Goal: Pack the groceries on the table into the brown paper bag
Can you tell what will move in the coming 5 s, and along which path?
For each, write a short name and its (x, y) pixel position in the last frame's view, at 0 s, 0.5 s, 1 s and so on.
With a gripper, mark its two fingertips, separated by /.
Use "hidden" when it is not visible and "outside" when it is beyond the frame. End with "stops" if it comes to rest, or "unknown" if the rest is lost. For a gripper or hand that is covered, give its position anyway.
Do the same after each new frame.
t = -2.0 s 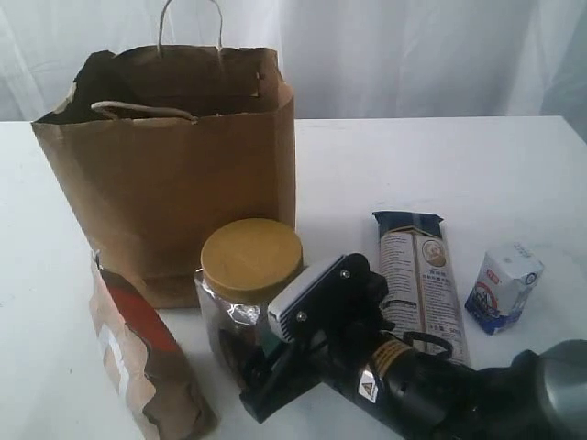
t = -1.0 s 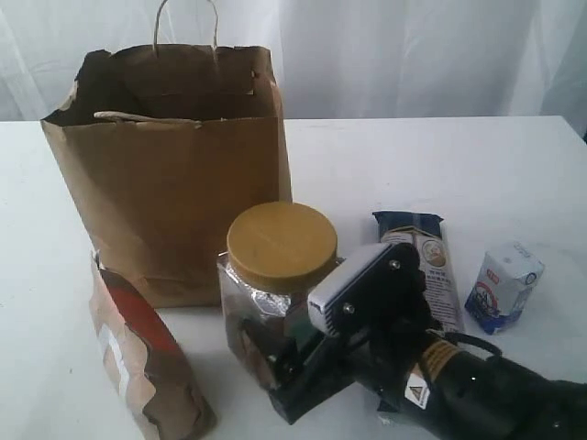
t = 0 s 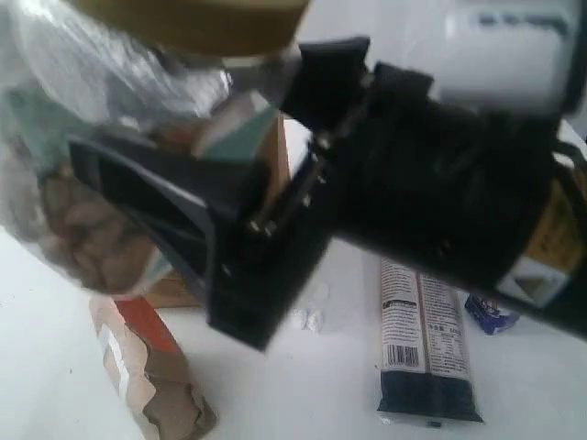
clear jar with yellow lid: (136, 115) (53, 7) (147, 22) (182, 44) (163, 72) hidden hidden hidden (174, 179) stops
robot's right gripper: (82, 132)/(211, 43) outside outside (137, 28)/outside (131, 82)/(214, 51) (132, 88)/(213, 57) (126, 78)/(218, 56) (122, 63)/(218, 42) outside (189, 140)/(245, 36) (455, 49)/outside

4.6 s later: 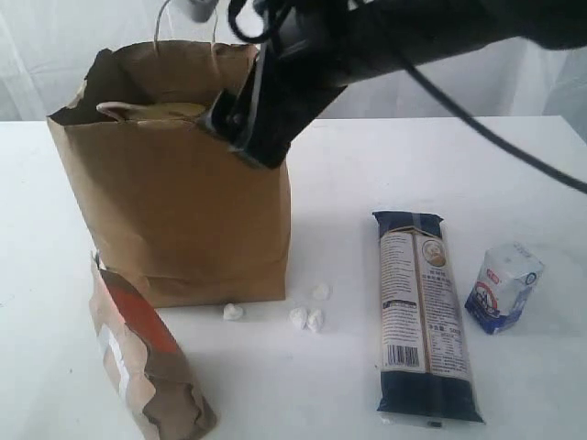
robot's right gripper: (213, 122)/(272, 16) (535, 41)/outside outside outside outside outside stops

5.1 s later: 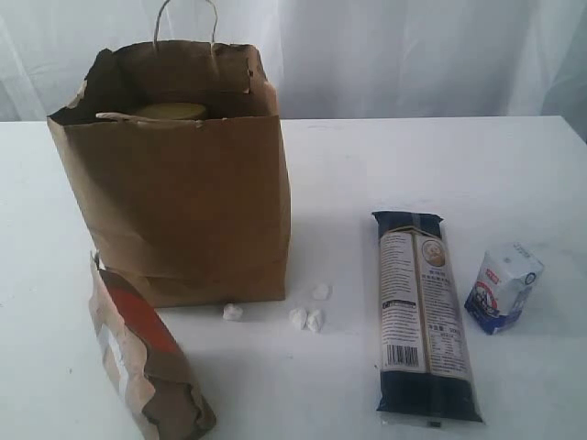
robot's left gripper: outside (86, 279)/(89, 278) (152, 222)/(156, 221) (142, 242)/(145, 244) (125, 243)/(159, 266) (69, 254)/(163, 266) (19, 281)/(129, 250) (75, 222)/(167, 178) (74, 322)/(161, 242) (60, 321)/(147, 247) (65, 314)/(150, 241)

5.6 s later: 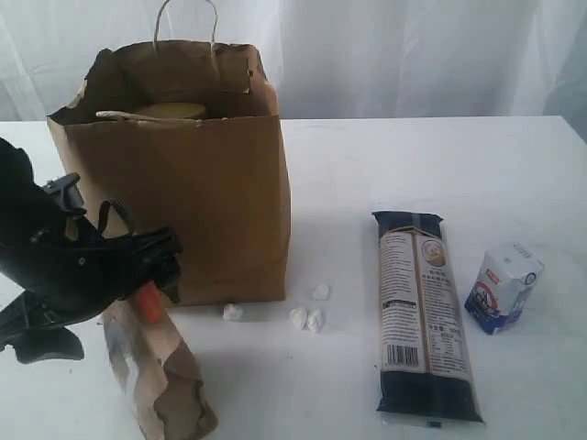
brown pouch with orange label: (154, 357) (159, 367) (119, 367) (79, 367) (49, 341) (54, 211) (59, 82) (91, 2) (133, 24) (163, 43) (182, 54)
robot's left gripper: (89, 354)/(179, 289) (98, 322)/(193, 305) (94, 355)/(163, 346) (66, 367)/(123, 371) (63, 251)/(116, 267) outside outside outside outside outside outside

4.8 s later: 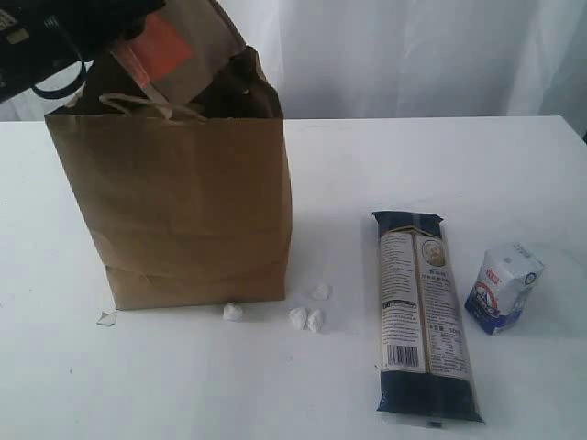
brown pouch with orange label: (176, 46) (191, 67) (191, 81) (218, 137) (218, 145) stops
robot's left gripper: outside (153, 22)/(190, 9) (156, 40)/(194, 29) (152, 63)/(210, 45) (155, 43)/(220, 26) outside outside outside outside outside outside

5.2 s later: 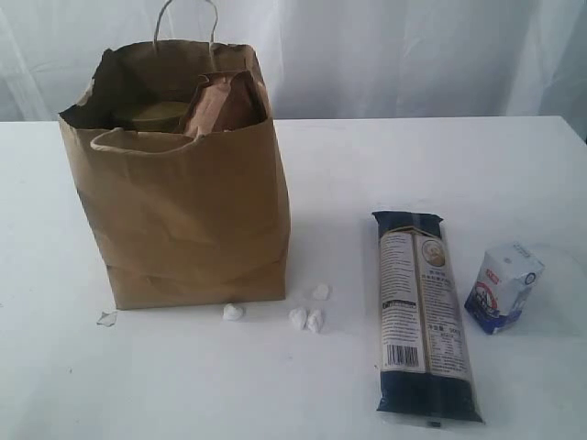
robot's right gripper: outside outside outside outside (565, 37)/(565, 37) outside (528, 76)/(528, 76) (427, 239)/(427, 239) (380, 292)/(459, 264) (363, 257)/(445, 231) (361, 259)/(444, 238)

